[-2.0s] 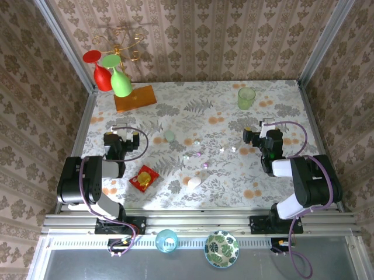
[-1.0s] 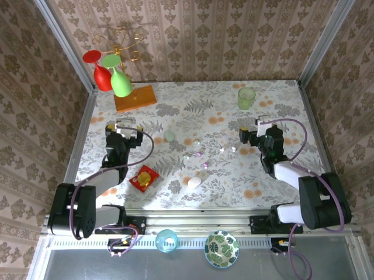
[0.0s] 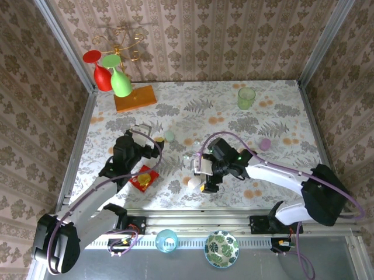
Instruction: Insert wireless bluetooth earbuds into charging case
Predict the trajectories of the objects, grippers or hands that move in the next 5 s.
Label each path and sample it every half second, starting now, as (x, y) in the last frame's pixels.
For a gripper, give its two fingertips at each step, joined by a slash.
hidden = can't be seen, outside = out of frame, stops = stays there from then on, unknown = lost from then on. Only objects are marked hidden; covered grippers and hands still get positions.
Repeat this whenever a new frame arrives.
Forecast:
white charging case: (194, 183) (194, 183) (194, 183) (193, 183) (193, 183) (195, 173) (199, 160) stops
robot's left gripper: (140, 130)/(161, 137) (140, 132)/(161, 139) (140, 132)/(161, 139) (140, 132)/(161, 139) (140, 133)/(161, 140) (144, 134)/(164, 142) (180, 141)/(189, 161) (195, 151)/(196, 167) (197, 155)/(198, 166) stops
robot's right gripper: (200, 184)/(200, 162) (198, 185)/(195, 169) (196, 183)/(194, 170) (195, 186)/(193, 174) (196, 183)/(195, 174) (197, 175)/(196, 168) (203, 161)/(204, 153) (199, 159)/(200, 151) (198, 161)/(199, 153) (198, 163)/(200, 152) (200, 161)/(202, 149)

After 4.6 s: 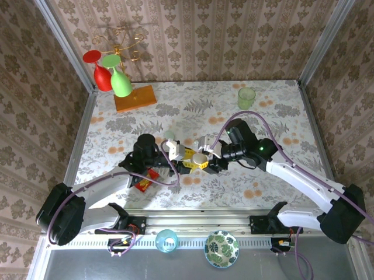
white charging case: (199, 158) (199, 157) (199, 155) (198, 152) (196, 149) (194, 147) stops
robot's left gripper: (198, 158)/(198, 165) (198, 158)/(198, 165) (198, 160)/(198, 167) (195, 150)/(196, 157) (193, 146)/(194, 153) (193, 146)/(194, 153) (192, 147)/(193, 154) stops
robot's right gripper: (199, 162)/(201, 150) (201, 160)/(203, 147) (202, 152)/(206, 138) (207, 154)/(215, 131) (233, 126)/(252, 121) (231, 139)/(245, 141) (229, 142)/(238, 144) (229, 145)/(235, 146) (230, 148)/(234, 149) (231, 145)/(236, 146) (228, 145)/(232, 146)

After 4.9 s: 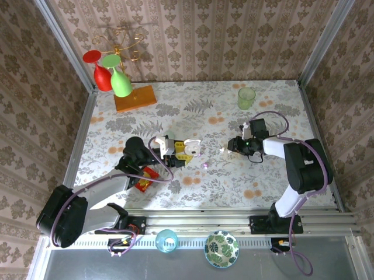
white earbud: (230, 151) (227, 152) (227, 152) (226, 152) hidden hidden hidden hidden (200, 142) (195, 145) (192, 146)
robot's right gripper: (229, 145)/(233, 146) (227, 146)/(231, 147) (227, 147)/(230, 147) (226, 147)/(230, 147) (231, 147)/(233, 148) (239, 139)/(241, 139) (237, 141)/(238, 140) (232, 135)/(233, 135) (209, 135)/(210, 134) (197, 139)/(198, 138) (195, 140)/(195, 140)

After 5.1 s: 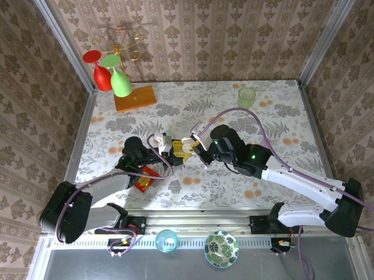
white charging case: (189, 145) (189, 145) (190, 145) (188, 143) (188, 143) (188, 143) (188, 143) (188, 143) (186, 141) (185, 138) (185, 137)
white earbud: (191, 146) (190, 148) (189, 148) (186, 146) (186, 146) (186, 146) (186, 146) (186, 147) (185, 144) (183, 142) (183, 141)
white earbud: hidden hidden hidden (221, 150) (221, 150) (221, 150) (220, 149) (221, 145) (212, 139) (195, 138) hidden
robot's left gripper: (189, 147)/(190, 154) (189, 147)/(190, 153) (189, 146)/(190, 153) (188, 145)/(189, 151) (188, 145)/(189, 151) (187, 145)/(189, 151) (187, 145)/(189, 151) (187, 145)/(189, 152) (186, 143)/(188, 149) (184, 140)/(187, 146) (184, 139)/(187, 145)
robot's right gripper: (193, 141)/(194, 140) (192, 143)/(194, 140) (192, 144)/(199, 136) (225, 126)/(233, 126) (224, 143)/(229, 145) (223, 146)/(227, 148) (222, 145)/(224, 146) (223, 142)/(225, 143) (218, 131)/(220, 132) (197, 134)/(199, 134) (184, 139)/(186, 138)

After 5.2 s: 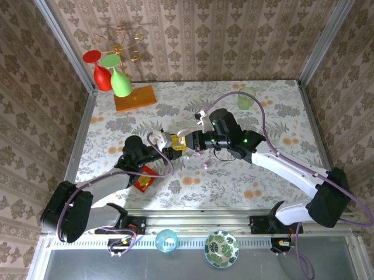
white charging case: (185, 138) (185, 138) (185, 138) (185, 139) (185, 141) (184, 138) (182, 134) (180, 129) (181, 128) (193, 125) (198, 116)
robot's left gripper: (184, 139)/(187, 145) (184, 139)/(187, 145) (184, 140)/(187, 146) (184, 140)/(187, 146) (185, 142)/(187, 148) (184, 139)/(186, 146) (181, 132)/(184, 139) (179, 129)/(182, 135) (177, 127)/(184, 139) (172, 130)/(184, 148) (166, 132)/(181, 147)
robot's right gripper: (183, 137)/(185, 137) (184, 137)/(186, 137) (181, 139)/(185, 138) (186, 131)/(195, 128) (186, 128)/(196, 125) (190, 134)/(203, 132) (185, 129)/(188, 134) (184, 129)/(184, 131) (185, 127)/(185, 129) (197, 125)/(198, 127) (200, 112)/(202, 114)

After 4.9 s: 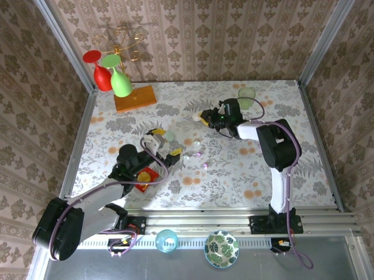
purple charging case: hidden hidden (265, 144) (265, 145) (265, 146) (264, 146) (260, 147) (244, 145) (228, 144) (222, 144) (220, 143)
robot's left gripper: (166, 132)/(181, 148) (164, 133)/(179, 147) (170, 137)/(184, 152) (174, 135)/(187, 151) (175, 136)/(188, 152) (177, 134)/(189, 150) (183, 135)/(195, 153) (205, 139)/(214, 156) (217, 140)/(223, 154) (219, 139)/(224, 150) (220, 140)/(223, 147)
robot's right gripper: (200, 114)/(202, 116) (200, 109)/(205, 115) (233, 118)/(251, 125) (263, 136)/(279, 143) (264, 136)/(276, 142) (264, 138)/(272, 143) (264, 138)/(270, 143) (244, 137)/(248, 142) (228, 136)/(232, 142) (223, 135)/(227, 141) (221, 134)/(225, 141)

